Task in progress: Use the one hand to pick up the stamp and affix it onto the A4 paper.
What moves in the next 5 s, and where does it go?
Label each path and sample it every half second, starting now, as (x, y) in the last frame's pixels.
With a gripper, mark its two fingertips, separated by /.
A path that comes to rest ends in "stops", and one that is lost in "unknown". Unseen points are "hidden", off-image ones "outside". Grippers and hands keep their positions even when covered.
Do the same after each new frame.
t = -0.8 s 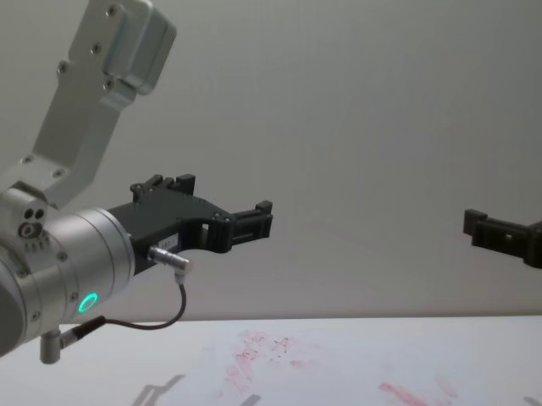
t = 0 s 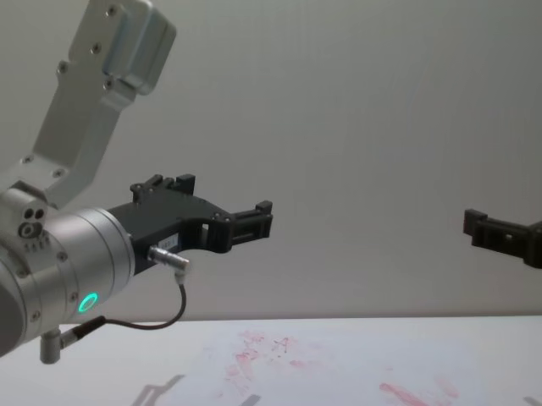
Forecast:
right gripper: (470, 222)/(540, 195) (470, 222)/(540, 195) (470, 222)/(540, 195) (473, 225)/(540, 198) (539, 278)/(540, 252) outside outside outside outside outside outside

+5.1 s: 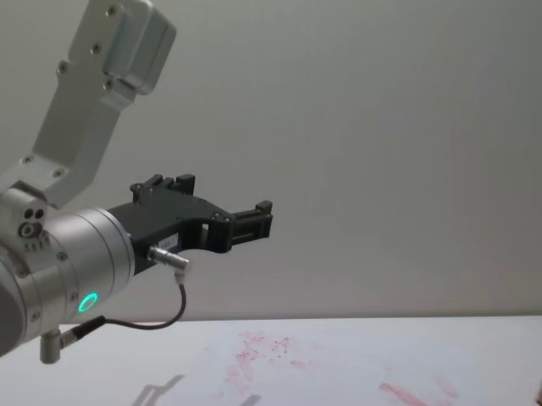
wooden stamp: (540, 397) (479, 332) (435, 352) (429, 387) (438, 397) (452, 395) (478, 344) hidden hidden hidden hidden
white A4 paper with red marks: (332, 376) (332, 376) (332, 376) (333, 376) (339, 378) (343, 379) (341, 375) stops
right gripper: outside (483, 330)/(505, 321) (437, 350)/(460, 340) (429, 386)/(451, 375) (439, 397)/(461, 392) (453, 395)/(474, 394) (480, 343)/(502, 337) outside outside outside outside

